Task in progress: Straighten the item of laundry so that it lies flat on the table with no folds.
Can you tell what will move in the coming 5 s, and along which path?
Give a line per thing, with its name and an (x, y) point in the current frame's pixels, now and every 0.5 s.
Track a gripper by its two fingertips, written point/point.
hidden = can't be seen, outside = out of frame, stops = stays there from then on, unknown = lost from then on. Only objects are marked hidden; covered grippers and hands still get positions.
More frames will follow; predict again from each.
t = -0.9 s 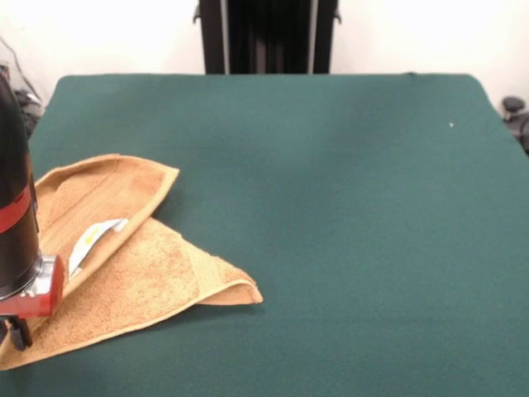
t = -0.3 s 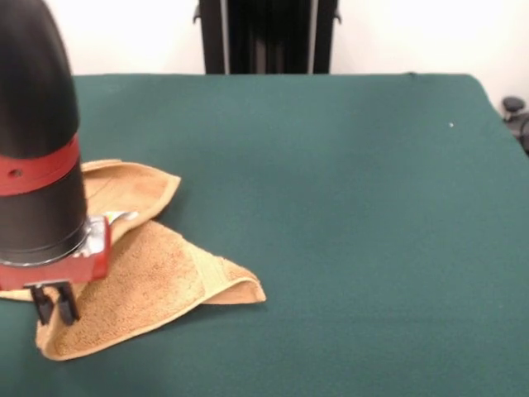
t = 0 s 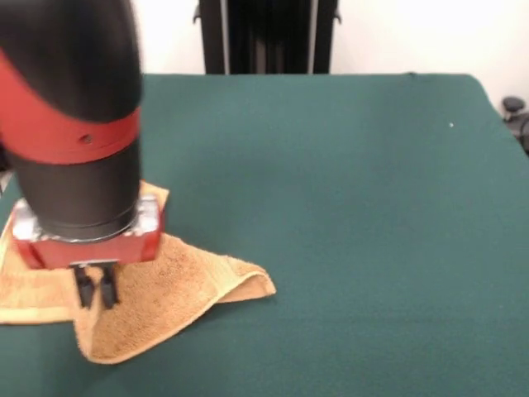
orange towel: (118, 275) (126, 300) (140, 304) (137, 297) (131, 284) (121, 257) (123, 244) (122, 253) (122, 250) (124, 245) (128, 239)
gripper: (117, 305)/(117, 305) (212, 286)/(212, 286) (226, 229)/(226, 229) (168, 199)/(168, 199) (121, 170)/(121, 170) (131, 93)/(131, 93) (116, 106)/(116, 106) (105, 131)/(105, 131) (128, 123)/(128, 123) (143, 114)/(143, 114) (152, 106)/(152, 106)

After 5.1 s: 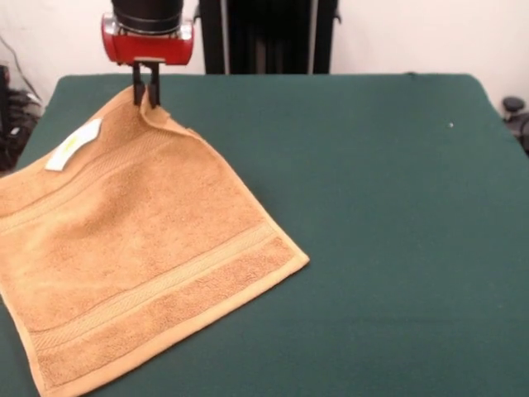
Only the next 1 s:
orange towel: (129, 238) (139, 230) (145, 227)
gripper: (152, 107)/(152, 107) (168, 100)/(168, 100) (179, 100)/(179, 100)

